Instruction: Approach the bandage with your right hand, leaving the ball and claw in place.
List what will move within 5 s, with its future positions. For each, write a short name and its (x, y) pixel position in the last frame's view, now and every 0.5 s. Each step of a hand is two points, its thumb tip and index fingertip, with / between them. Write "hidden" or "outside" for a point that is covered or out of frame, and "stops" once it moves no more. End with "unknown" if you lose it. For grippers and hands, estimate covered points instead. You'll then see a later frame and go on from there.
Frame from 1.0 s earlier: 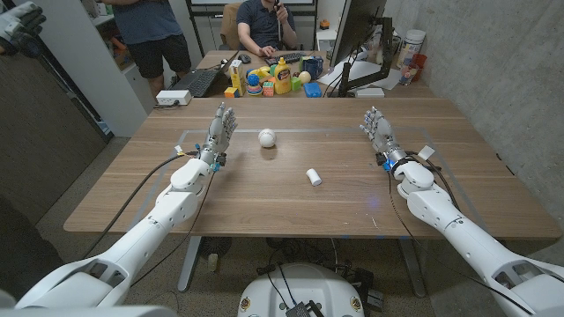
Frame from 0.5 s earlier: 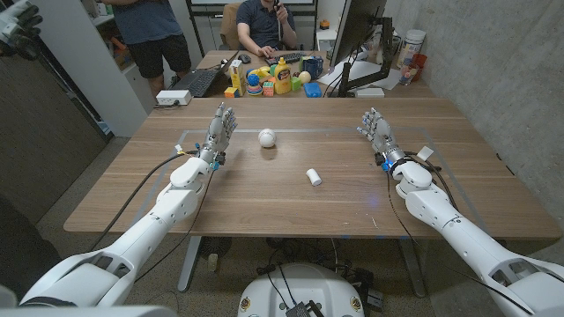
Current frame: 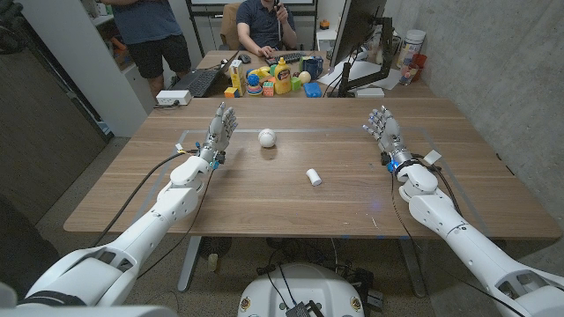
right robot hand: (375, 113)/(382, 107) (377, 104)/(385, 100) (359, 110)/(373, 93) (351, 105)/(355, 89) (328, 129)/(325, 108) (310, 154)/(305, 127) (298, 171)/(292, 147) (293, 178)/(285, 156) (295, 182)/(286, 161) (296, 187)/(287, 166) (296, 191)/(288, 171)

